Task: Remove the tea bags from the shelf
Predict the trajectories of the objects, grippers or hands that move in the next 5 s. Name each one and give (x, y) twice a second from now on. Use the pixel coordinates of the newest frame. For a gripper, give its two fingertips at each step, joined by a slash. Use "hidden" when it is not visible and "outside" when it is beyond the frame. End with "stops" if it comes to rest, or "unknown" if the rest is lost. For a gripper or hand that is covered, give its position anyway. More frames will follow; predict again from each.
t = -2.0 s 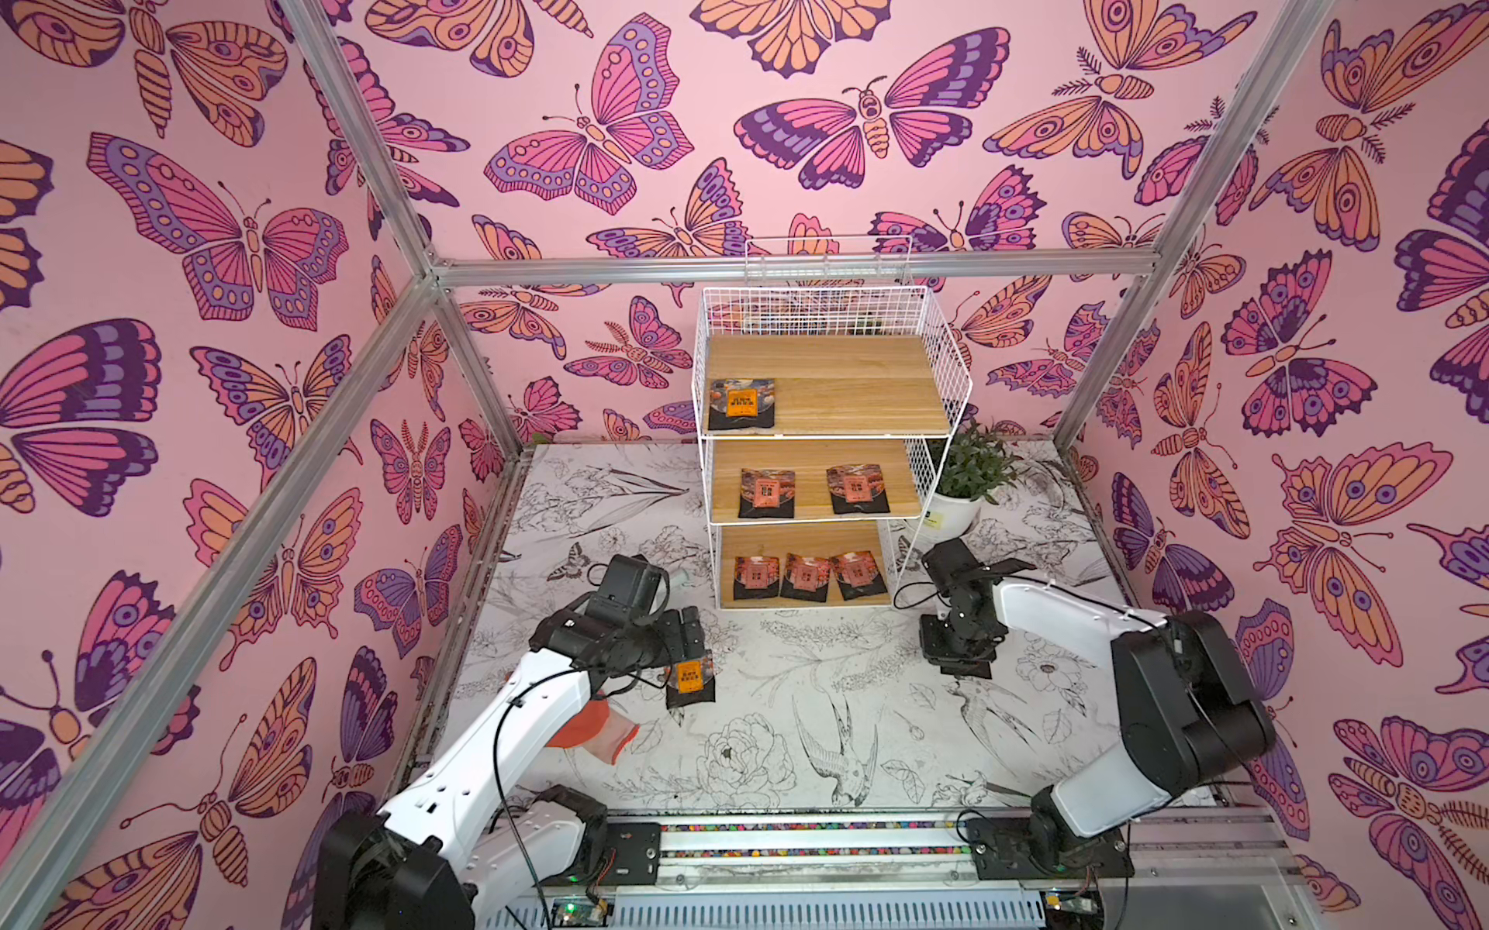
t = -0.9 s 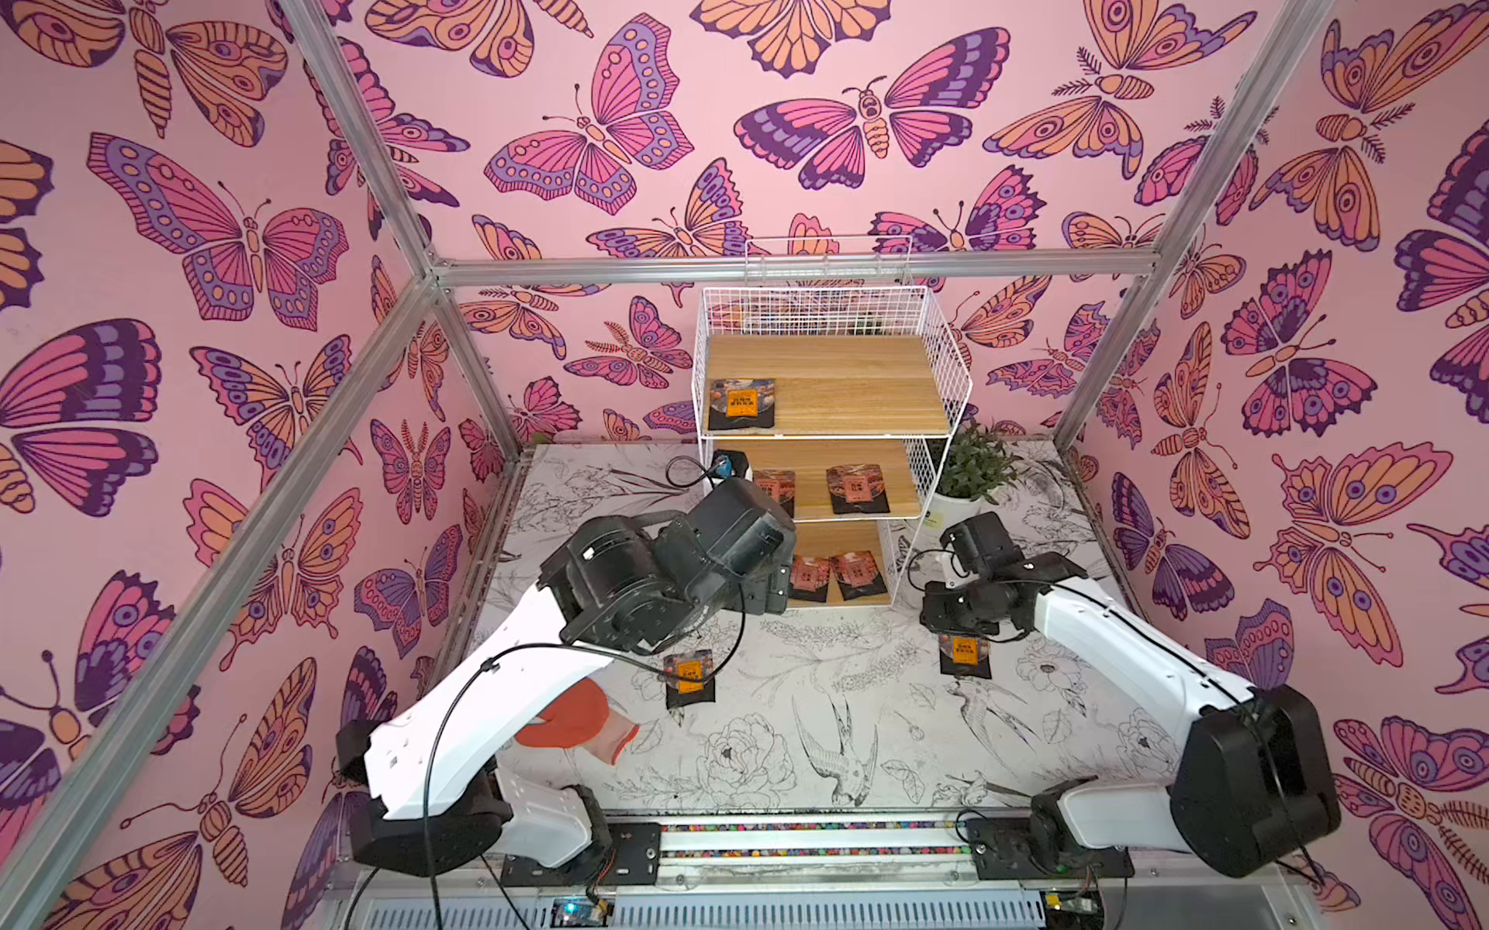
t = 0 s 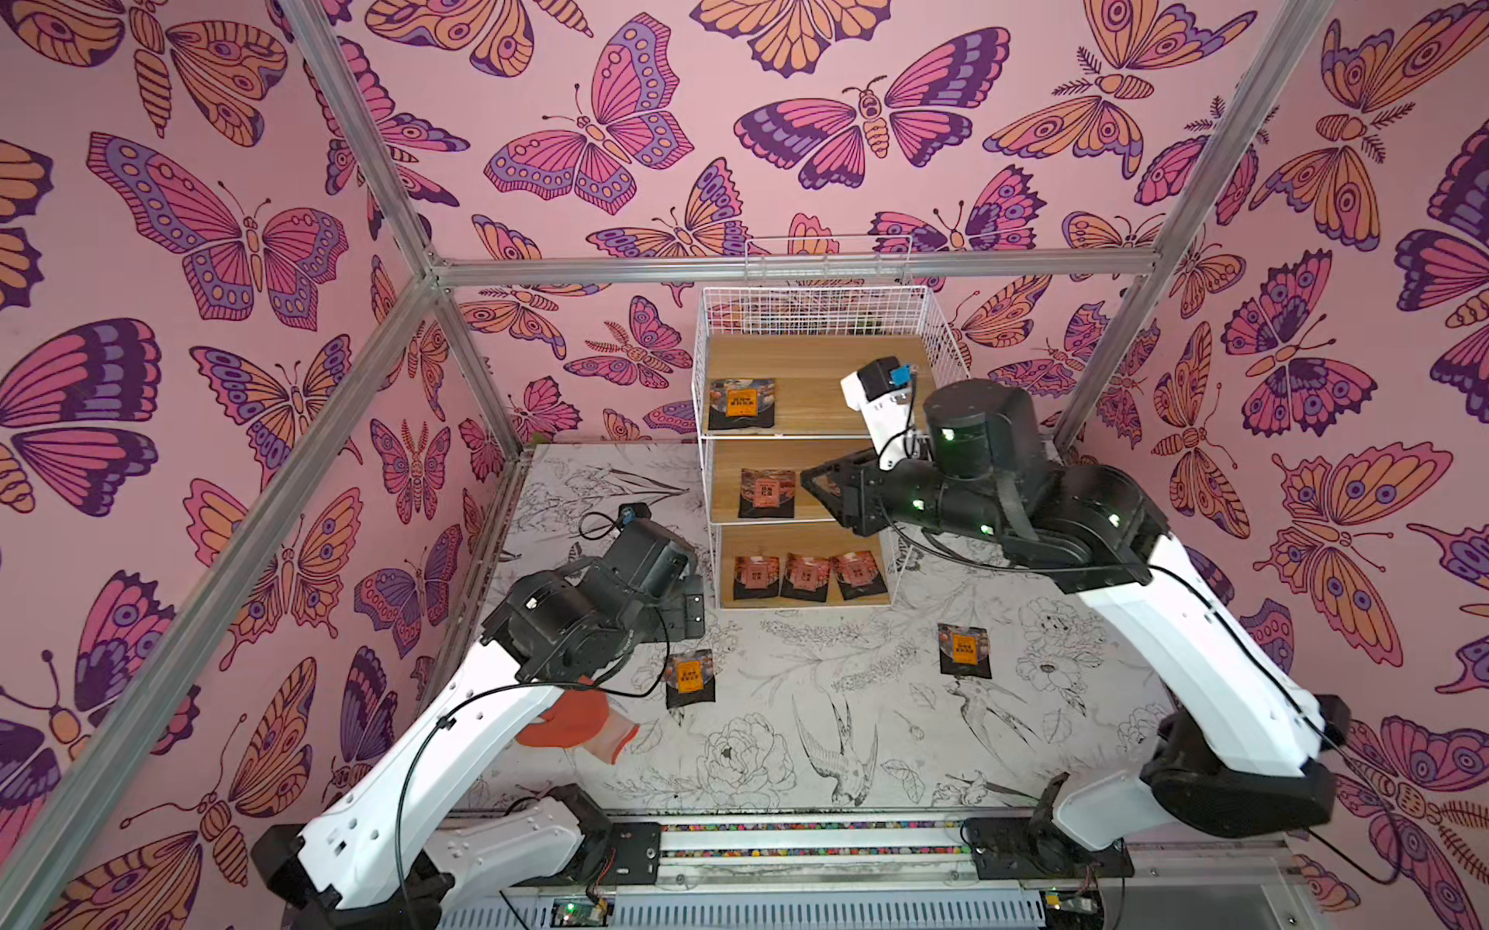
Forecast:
dark tea bag with yellow label: (742, 402) (742, 402) (742, 402) (742, 402) (742, 402) (741, 400) (738, 400) (739, 401) (742, 402) (768, 416) (857, 471)
robot's left gripper: (624, 602)/(695, 599) (624, 619)/(691, 612) (626, 624)/(692, 615) (625, 627)/(689, 616) (625, 629)/(688, 618) stops
robot's right gripper: (800, 479)/(823, 471) (725, 454)/(768, 437) (735, 435)/(781, 417) (707, 429)/(771, 404) (714, 420)/(778, 397) (704, 418)/(767, 395) (709, 415)/(762, 395) (722, 411)/(749, 401) (733, 408)/(738, 406) (764, 423)/(768, 421) (854, 476)/(858, 474)

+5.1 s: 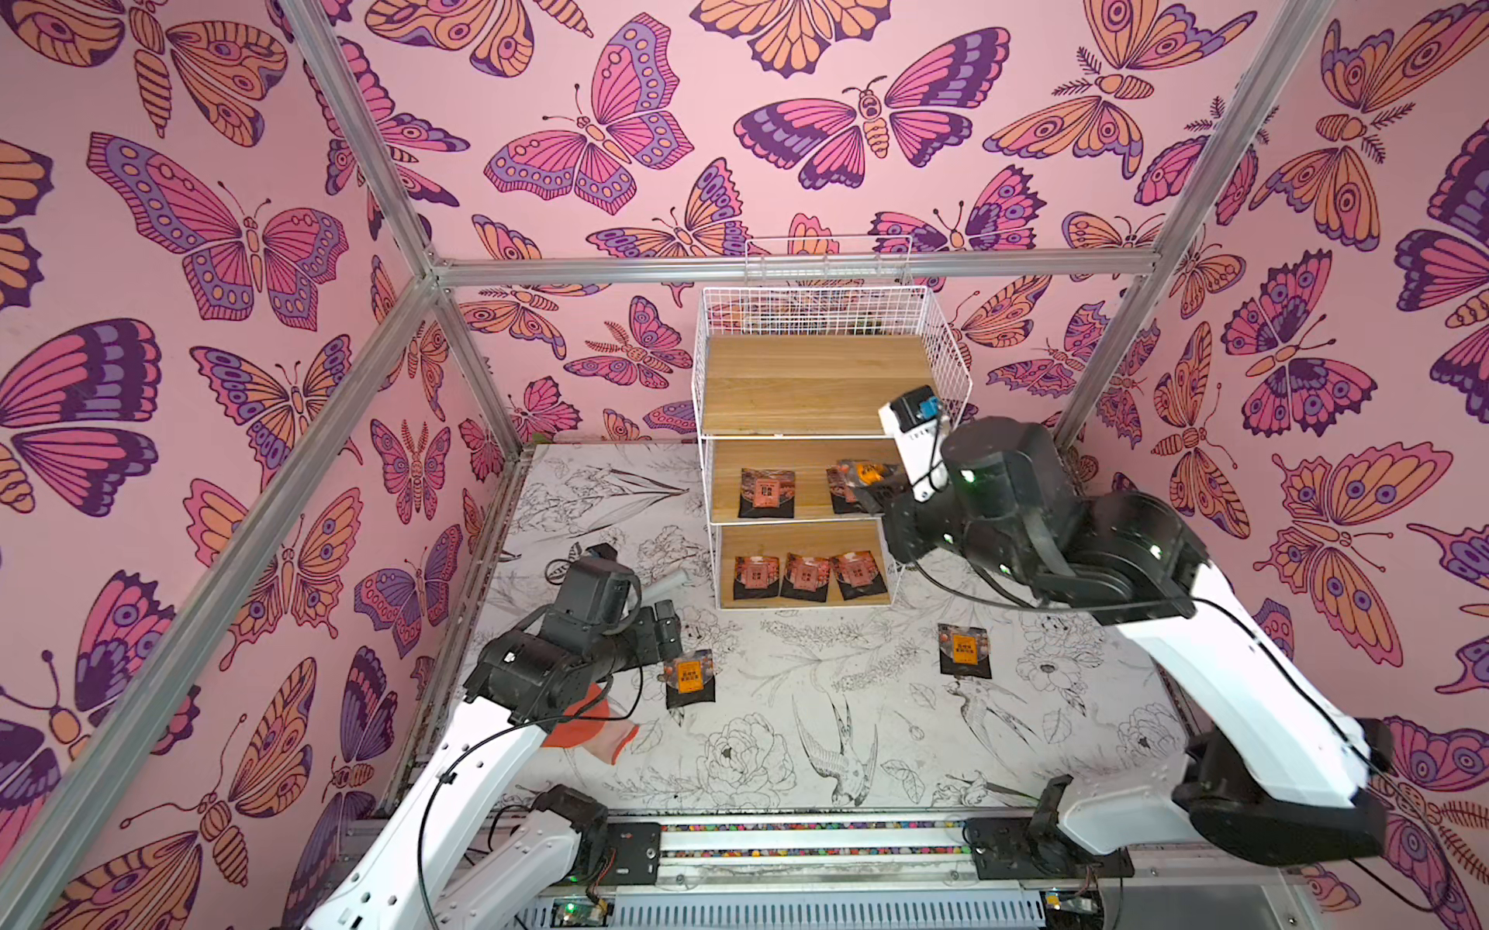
dark tea bag with yellow label: (870, 479) (917, 570) hidden hidden (881, 658) stops
robot's left gripper: (617, 637)/(678, 623) (619, 637)/(680, 623) (623, 643)/(683, 630) (627, 641)/(686, 627) (628, 641)/(687, 628) (632, 641)/(690, 627) (632, 646)/(689, 631) (633, 645)/(691, 631) (662, 616)/(724, 614) (745, 556)/(812, 567) (816, 520)/(881, 536)
robot's right gripper: (871, 492)/(875, 490) (921, 635)/(925, 634) (903, 653)/(908, 653) (892, 648)/(895, 647) (882, 658)/(914, 656) (891, 670)/(893, 670) (888, 674)/(891, 673) (897, 664)/(899, 664) (897, 631)/(899, 631) (913, 616)/(925, 616) (931, 612)/(947, 613)

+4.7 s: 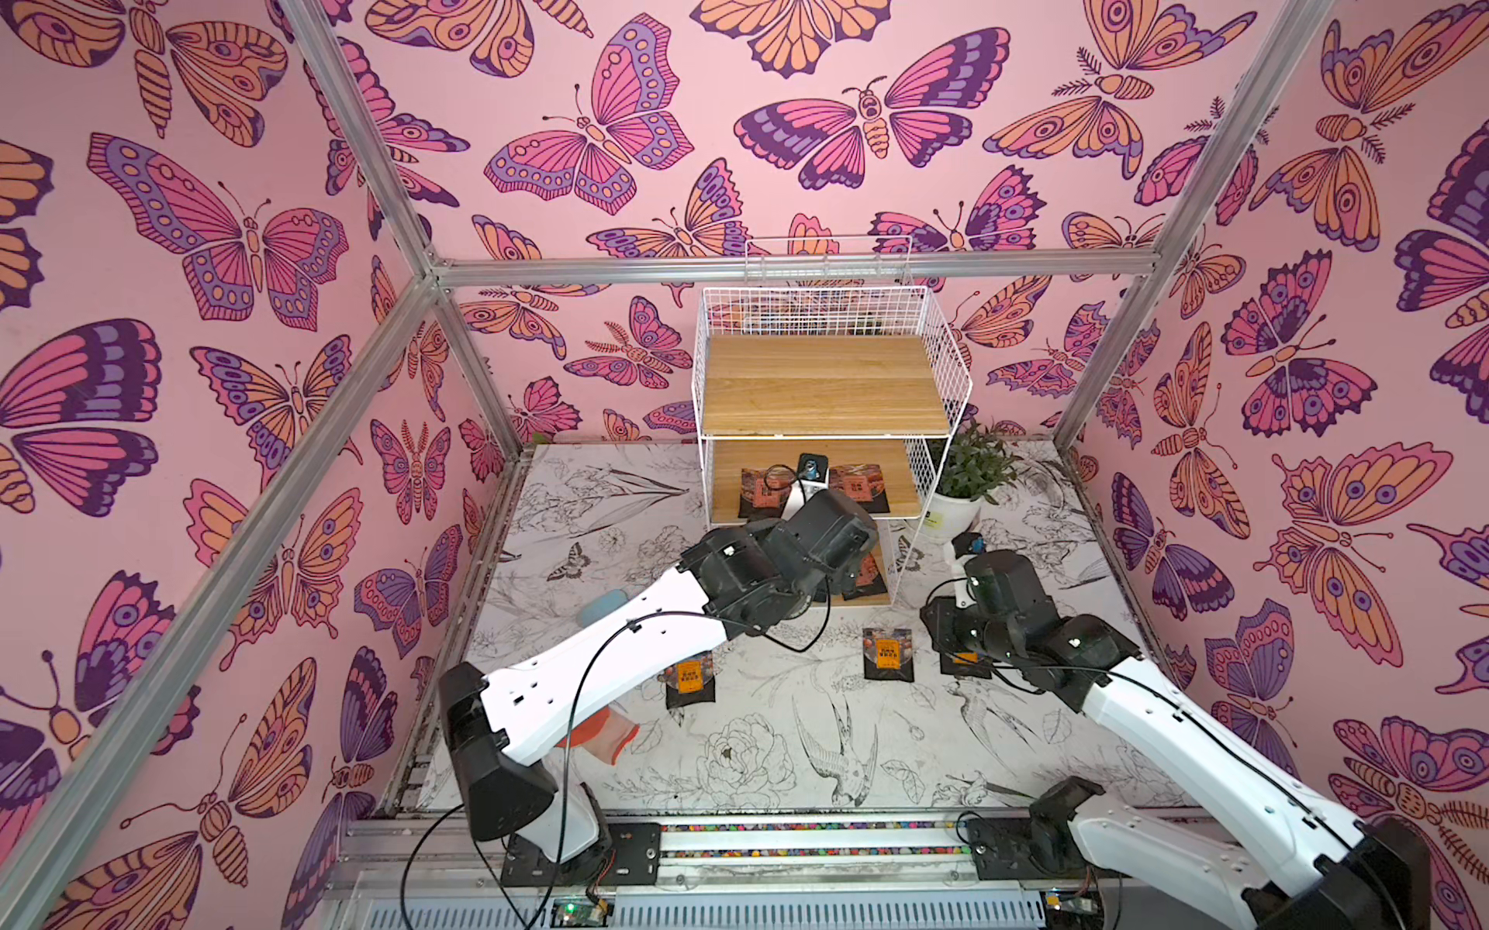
robot's left gripper: (781, 533)/(847, 546) (837, 510)/(902, 525) (848, 499)/(913, 512) (847, 505)/(910, 517) (835, 493)/(902, 501) (835, 494)/(902, 502) (839, 499)/(906, 508) (834, 495)/(904, 504) (831, 492)/(902, 501) (837, 480)/(909, 487) (835, 481)/(908, 488)

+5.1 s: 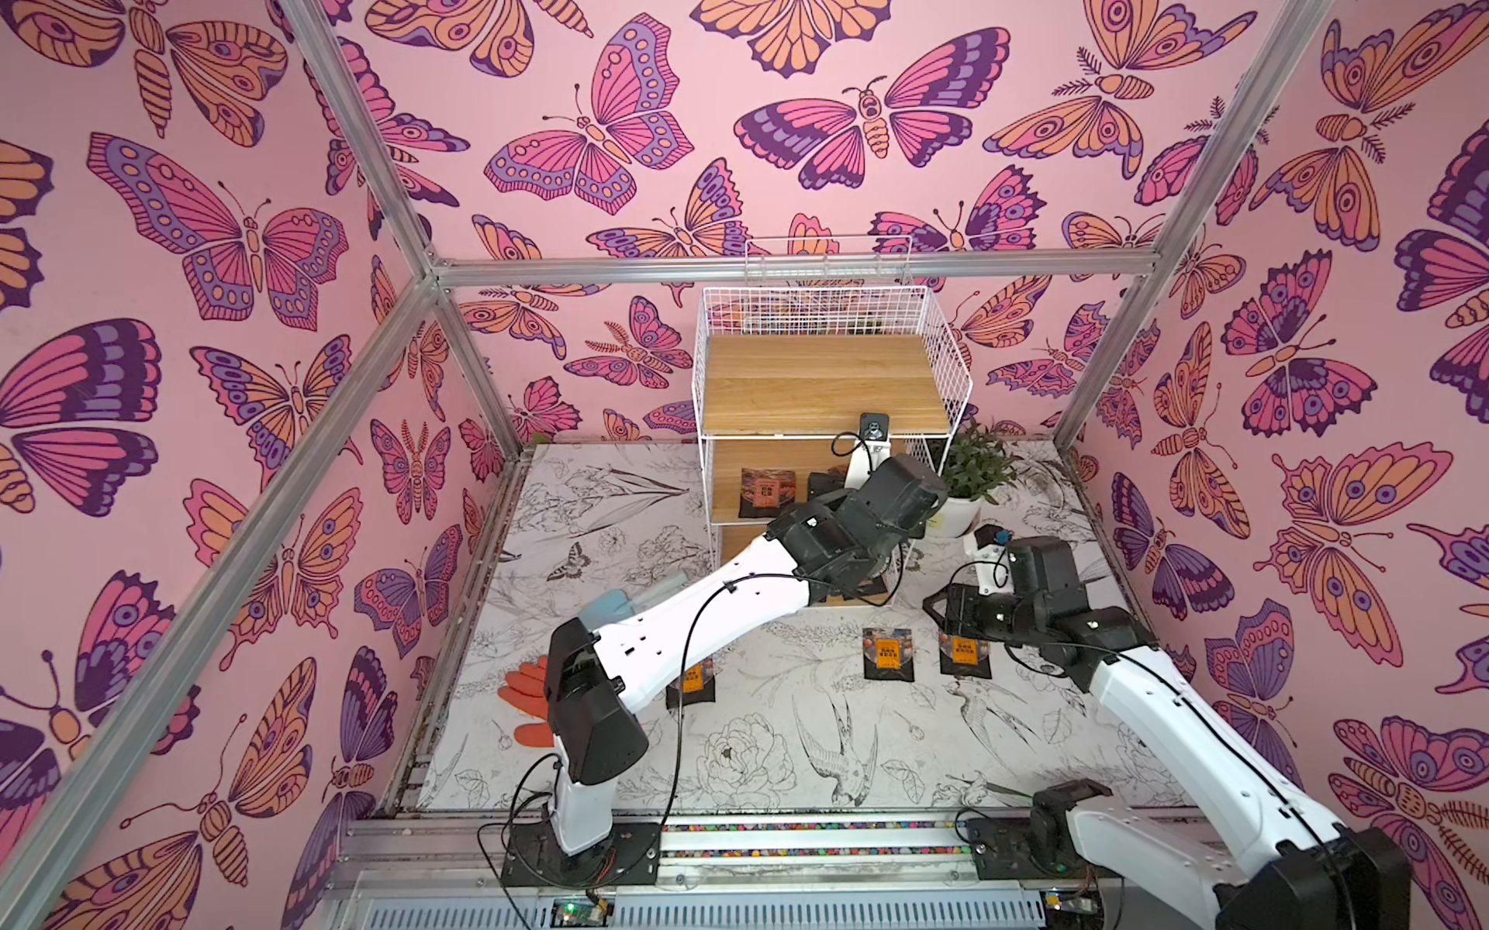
robot's left gripper: (836, 482)/(908, 489) (842, 494)/(913, 504) (839, 496)/(910, 505) (836, 506)/(905, 515) (832, 504)/(900, 509) (834, 504)/(902, 509) (838, 504)/(896, 509) (846, 504)/(886, 508) (855, 504)/(868, 505) stops

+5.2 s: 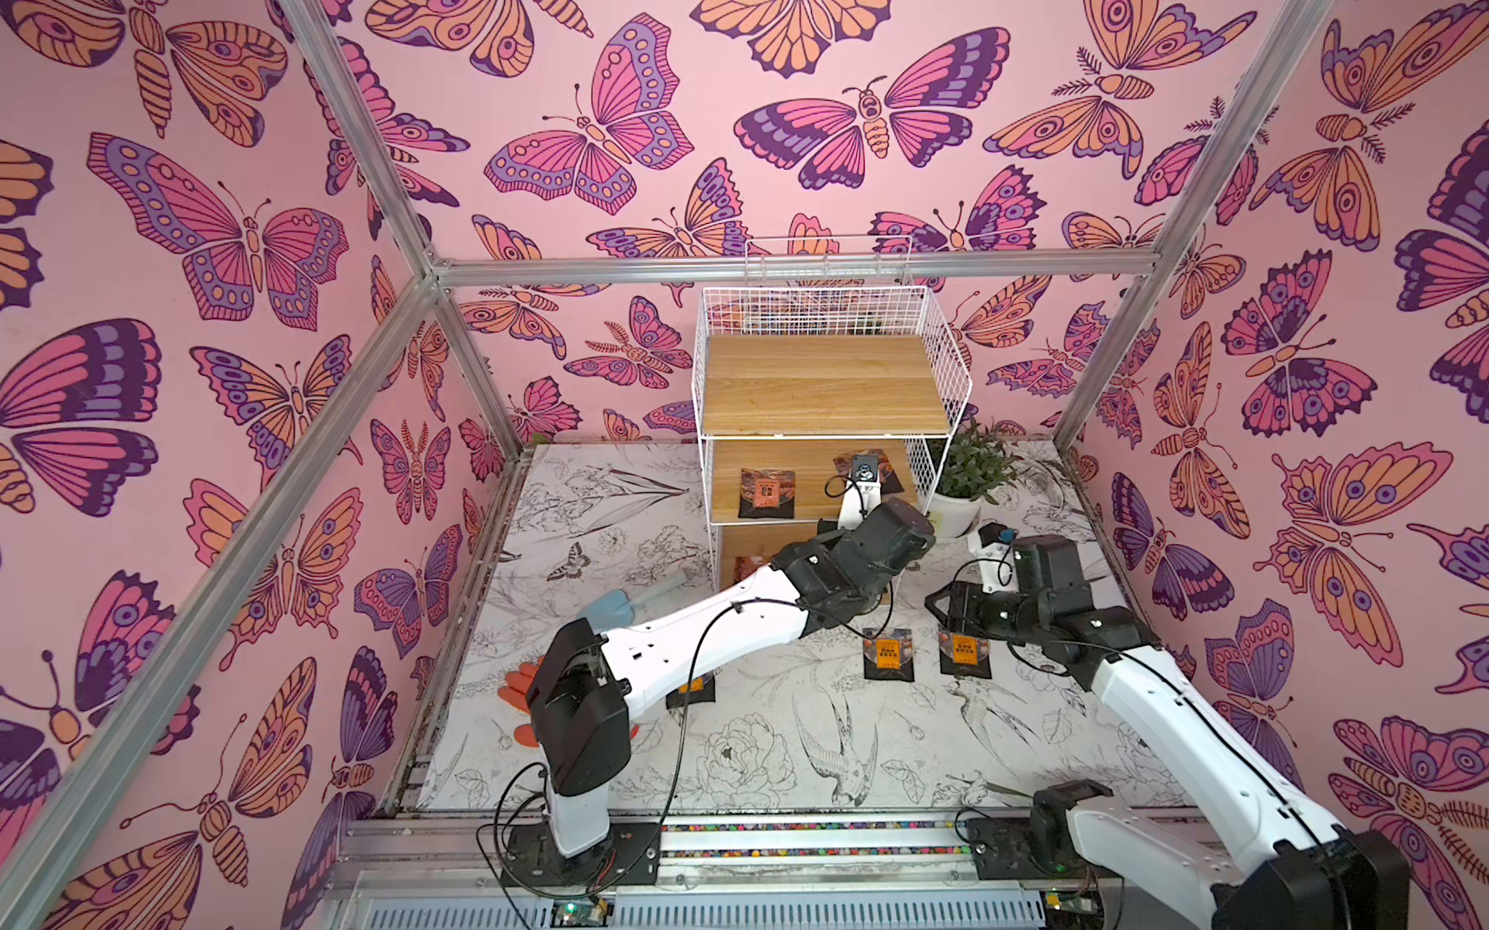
dark tea bag with red label: (868, 472) (868, 472) (868, 472) (869, 471) (872, 470) (871, 469) (864, 464) (848, 467) (833, 474) stops
robot's left gripper: (860, 518)/(868, 518) (843, 513)/(895, 516) (855, 492)/(922, 495) (854, 490)/(923, 497) (854, 483)/(922, 492) (852, 483)/(918, 491) (862, 482)/(907, 488) (869, 494)/(870, 494) (852, 501)/(853, 501) (848, 504)/(850, 505) (838, 506)/(844, 506)

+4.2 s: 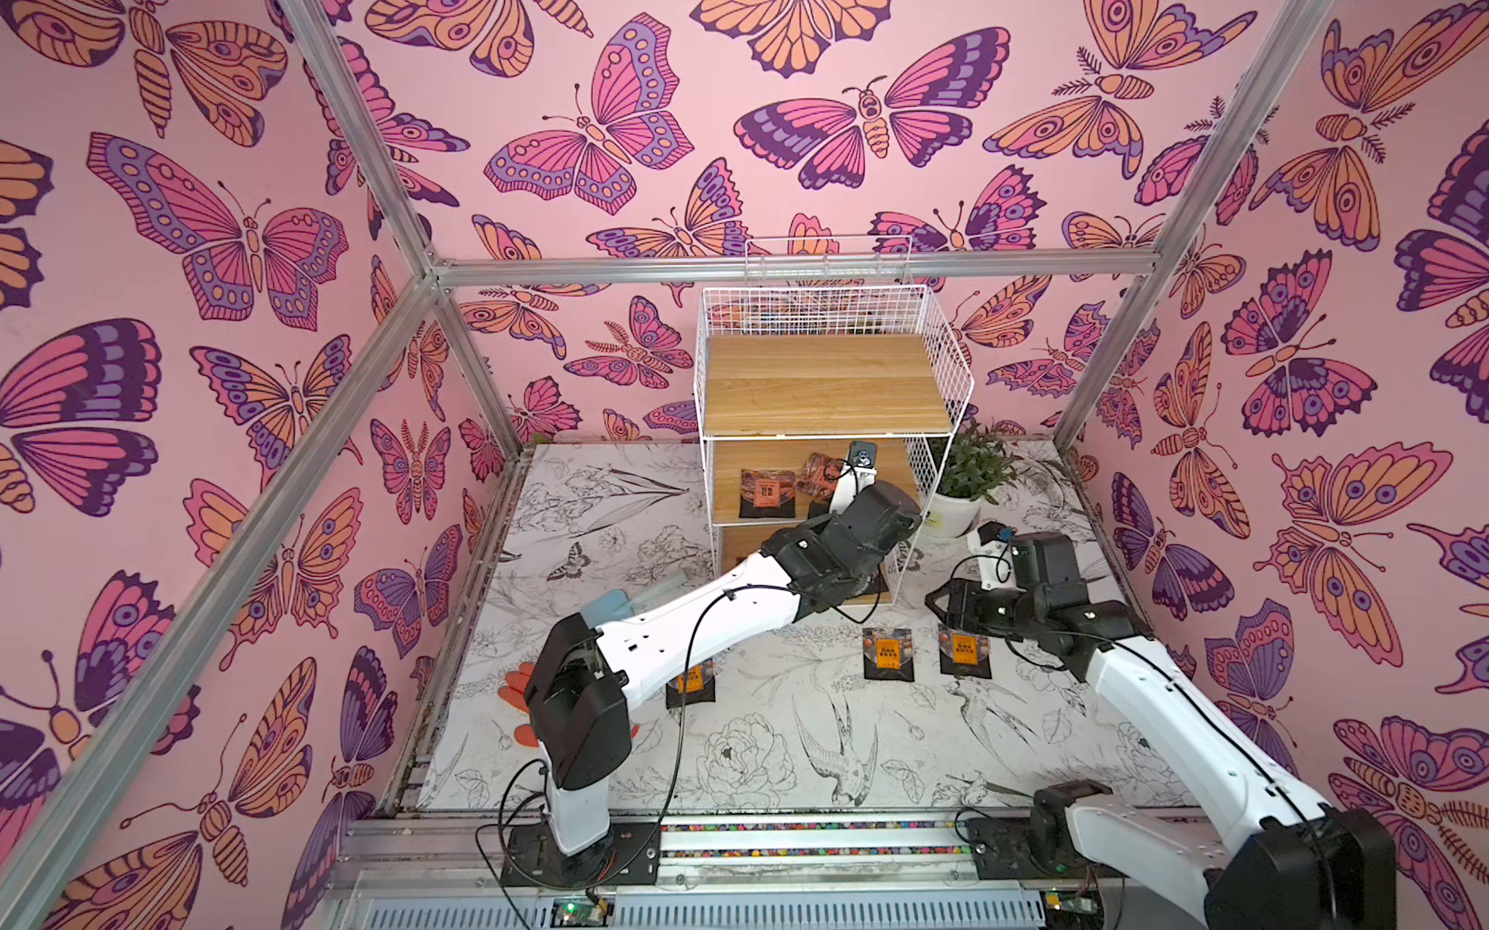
robot's left gripper: (851, 504)/(852, 505) (845, 504)/(846, 504) (827, 502)/(853, 505) (821, 496)/(879, 501) (818, 494)/(872, 499) (836, 497)/(842, 497) (843, 504)/(844, 504) (806, 529)/(807, 529) (651, 578)/(693, 573) (612, 627)/(655, 613) (616, 637)/(655, 622)
robot's right gripper: (926, 600)/(950, 605) (926, 600)/(950, 605) (926, 600)/(950, 605) (926, 600)/(950, 605) (926, 600)/(950, 605) (926, 600)/(950, 606) (925, 601)/(950, 606) (926, 592)/(951, 594) (846, 627)/(878, 604) (766, 552)/(825, 524) (738, 513)/(801, 493)

